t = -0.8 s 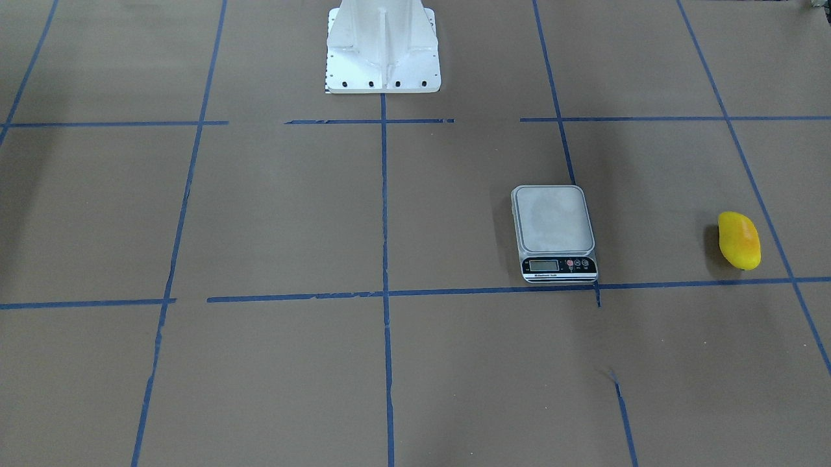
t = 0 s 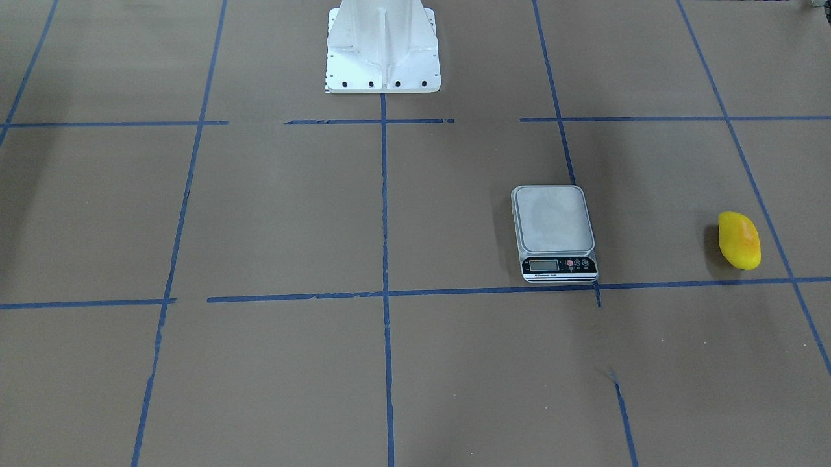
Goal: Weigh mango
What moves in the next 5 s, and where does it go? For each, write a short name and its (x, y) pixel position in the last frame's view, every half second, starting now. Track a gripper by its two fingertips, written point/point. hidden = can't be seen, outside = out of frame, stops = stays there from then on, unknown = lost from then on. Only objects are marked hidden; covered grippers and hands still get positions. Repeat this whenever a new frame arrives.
yellow mango: (739, 240) (739, 240) (739, 240) (738, 240) (736, 240) (735, 240) (679, 217) (619, 193) (581, 190) (554, 196) (561, 206)
robot's left gripper: outside outside (822, 235)/(773, 228) (789, 242)/(744, 236) (767, 240)/(725, 234) (742, 239)/(715, 234) (717, 227)/(688, 223) (636, 193)/(609, 191) (570, 185)/(545, 183) (560, 195)/(535, 194) (567, 206)/(542, 205)

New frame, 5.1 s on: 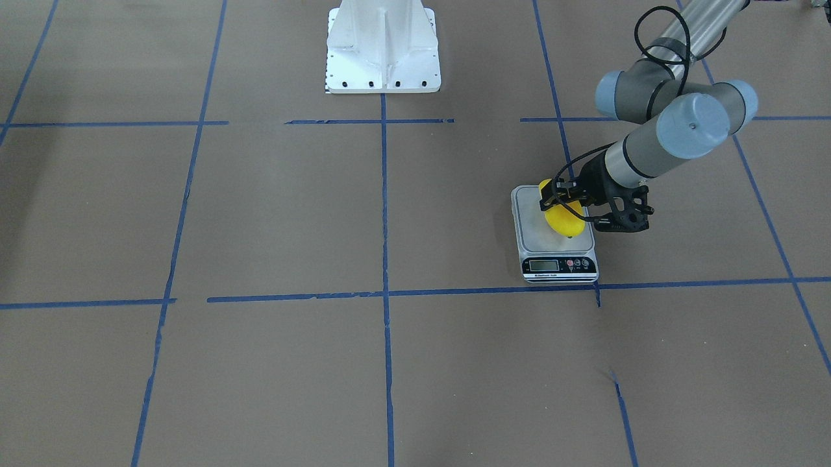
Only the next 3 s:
robot's left gripper: (567, 207)/(542, 206) (570, 214)/(540, 213) (581, 213)/(542, 212) (653, 214)/(612, 212) (777, 200)/(733, 198) outside outside

